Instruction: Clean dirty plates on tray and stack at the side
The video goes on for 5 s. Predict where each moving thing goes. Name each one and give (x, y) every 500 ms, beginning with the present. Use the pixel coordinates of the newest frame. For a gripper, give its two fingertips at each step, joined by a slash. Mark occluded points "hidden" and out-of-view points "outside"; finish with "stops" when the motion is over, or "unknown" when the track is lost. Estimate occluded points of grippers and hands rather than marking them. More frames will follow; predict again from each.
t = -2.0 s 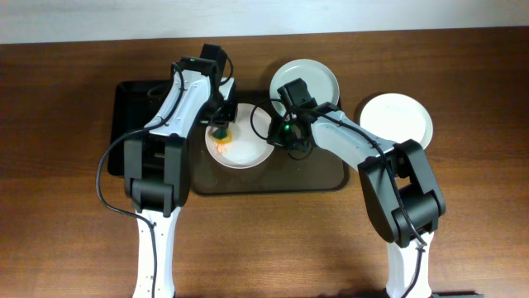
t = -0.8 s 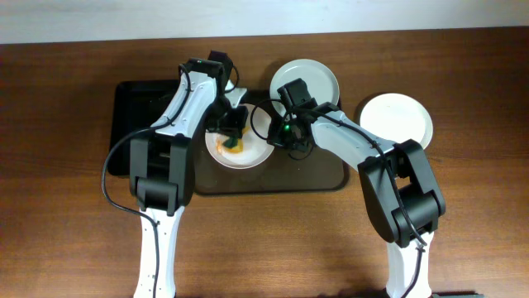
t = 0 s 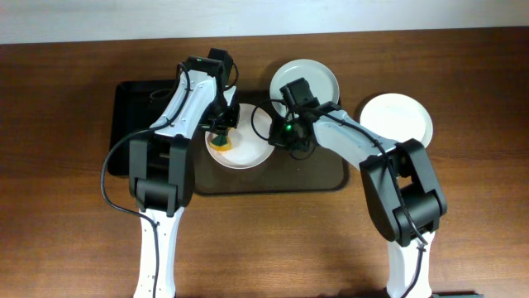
yellow and green sponge: (222, 137) (220, 131) (217, 133) (218, 138) (218, 141) (218, 143) (220, 145) (223, 134) (229, 134) (234, 125) (235, 134)
robot's left gripper: (226, 136)/(226, 136) (224, 128)/(224, 128) (220, 131)/(220, 131) (214, 139)/(226, 139) (213, 140)/(226, 140) (212, 143)/(225, 144) (222, 146)/(222, 146) (226, 136)/(226, 136) (229, 141)/(229, 141) (231, 123)/(231, 123) (236, 134)/(236, 134)

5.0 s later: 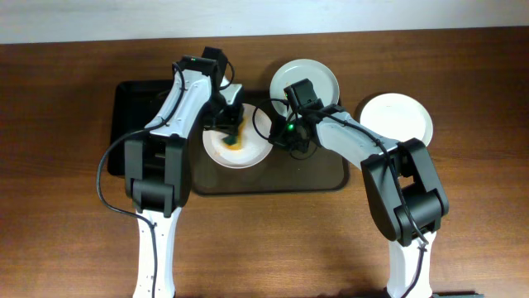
yellow and green sponge: (235, 134) (249, 122) (249, 125) (250, 128) (226, 135) (250, 139) (245, 126) (221, 141) (234, 140) (210, 116) (193, 108)
pale pink plate: (238, 136) (238, 137) (238, 136) (239, 135) (238, 139) (241, 136) (241, 134) (239, 145) (239, 140) (240, 139) (250, 148)
robot's left gripper: (236, 134)/(236, 134) (247, 121)/(247, 121) (207, 148)/(207, 148) (250, 134)/(250, 134) (217, 131)/(217, 131) (257, 143)/(257, 143) (252, 125)/(252, 125) (215, 145)/(215, 145) (244, 144)/(244, 144) (195, 102)/(195, 102) (195, 108)/(195, 108)
robot's right gripper: (272, 142)/(272, 142) (273, 143)/(273, 143) (271, 144)/(271, 144) (272, 143)/(272, 144) (272, 143)/(272, 143) (273, 143)/(273, 143) (275, 142)/(275, 142) (272, 145)/(272, 145) (273, 145)/(273, 145) (267, 142)/(277, 146) (284, 148)/(284, 148)

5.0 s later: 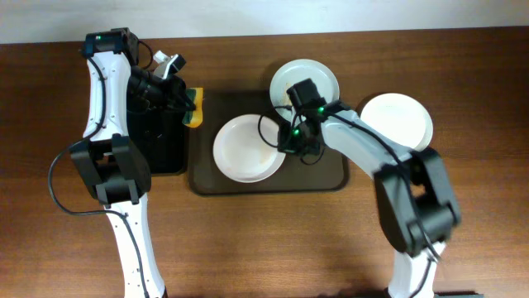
yellow and green sponge: (193, 108) (193, 108) (201, 107) (201, 107) (201, 107) (201, 107) (201, 107) (201, 107) (203, 105) (211, 105) (215, 103)
pale pink plate: (250, 148) (260, 128) (271, 112) (273, 107) (295, 104) (395, 106) (411, 115) (397, 123) stops
pale blue plate: (304, 92) (304, 92) (304, 92) (304, 92) (304, 92) (304, 92) (304, 92) (304, 92) (304, 92) (304, 92) (269, 135)
robot's left gripper: (195, 108)/(195, 108) (195, 108)/(195, 108) (203, 107)/(203, 107) (202, 107)/(202, 107) (202, 107)/(202, 107) (202, 107)/(202, 107) (202, 107)/(202, 107) (202, 107)/(202, 107) (202, 104)/(202, 104) (213, 105)/(213, 105) (216, 104)/(216, 104)
robot's right gripper: (284, 148)/(284, 148) (298, 124)/(298, 124) (303, 116)/(303, 116) (303, 109)/(304, 109) (310, 119)/(310, 118) (424, 124)/(424, 124) (441, 135)/(441, 135) (409, 125)/(427, 140) (337, 95)/(354, 104) (322, 115)/(328, 118) (303, 146)/(303, 146)

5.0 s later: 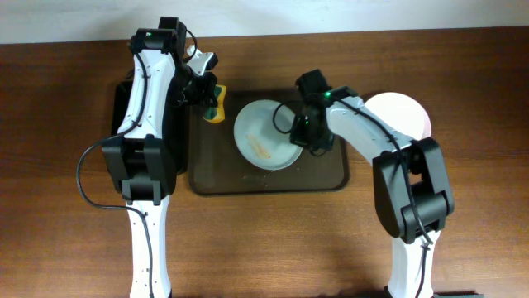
yellow and green sponge: (215, 103) (208, 100) (210, 94) (217, 98) (220, 99) (221, 99) (221, 99) (221, 99) (221, 99) (221, 98) (238, 99)
pale blue plate: (269, 135) (260, 140) (259, 143) (260, 143) (260, 143) (260, 143) (258, 144) (255, 146) (253, 145) (255, 140) (263, 131)
robot's left gripper: (216, 104)/(216, 104) (208, 99)/(208, 99) (211, 94)/(211, 94) (219, 97)/(219, 97) (222, 98)/(222, 98) (222, 99)/(222, 99) (222, 99)/(222, 99) (222, 99)/(222, 99) (222, 98)/(222, 98) (222, 98)/(222, 98) (236, 95)/(236, 95)
robot's right gripper: (303, 146)/(303, 146) (294, 152)/(294, 153) (287, 148)/(301, 151) (285, 142)/(302, 143) (287, 126)/(311, 123) (288, 123)/(306, 117) (288, 135)/(294, 133) (284, 132)/(288, 131) (283, 139)/(283, 139) (290, 145)/(290, 145) (297, 144)/(297, 145)

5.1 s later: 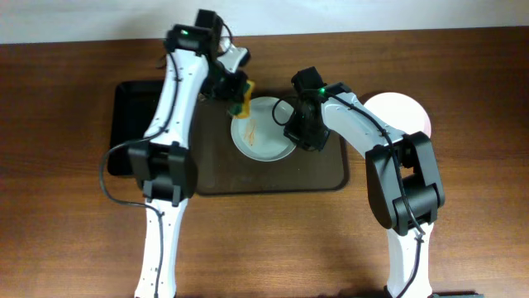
yellow and green sponge: (242, 99) (255, 119) (269, 112) (259, 114) (258, 124) (258, 121) (259, 117) (266, 118) (260, 116) (242, 115) (243, 116)
pale blue plate: (264, 129) (274, 119) (274, 120) (268, 124) (267, 128) (267, 126) (268, 124) (269, 123) (264, 124) stops
robot's left gripper: (244, 100)/(244, 100) (256, 119)/(256, 119) (274, 111)/(274, 111) (252, 117)/(252, 117) (268, 115)/(268, 115) (240, 118)/(240, 118) (260, 120)/(260, 120) (283, 128)/(283, 128) (254, 109)/(254, 109) (236, 130)/(236, 130) (238, 122)/(238, 122)
robot's right gripper: (297, 143)/(297, 144) (306, 132)/(306, 132) (304, 134)/(304, 134) (299, 137)/(299, 137) (299, 137)/(300, 137) (296, 137)/(297, 137) (299, 137)/(299, 138) (301, 137)/(301, 137) (296, 137)/(296, 138) (290, 142)/(290, 142) (289, 142)/(289, 142)

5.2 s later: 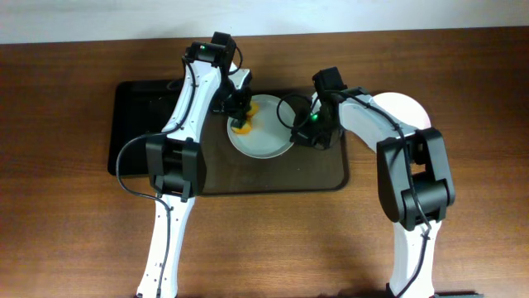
yellow and green sponge: (244, 117) (238, 114) (215, 100) (221, 104) (226, 106) (226, 106) (226, 106) (226, 106) (226, 106) (226, 106) (216, 99)
pale blue plate: (261, 126) (266, 128) (288, 128) (306, 118) (316, 110) (315, 111) (320, 115) (344, 112) (368, 109) (389, 114) (393, 124)
robot's left gripper: (248, 118)/(248, 118) (234, 109)/(234, 109) (215, 99)/(215, 99) (229, 105)/(229, 105) stops
robot's right gripper: (292, 141)/(292, 141) (292, 141)/(292, 142) (324, 134)/(324, 134) (336, 125)/(336, 125) (344, 120)/(344, 120) (343, 121)/(343, 121) (330, 134)/(330, 134) (333, 133)/(333, 133) (388, 125)/(388, 126) (429, 135)/(429, 135) (411, 132)/(435, 152)

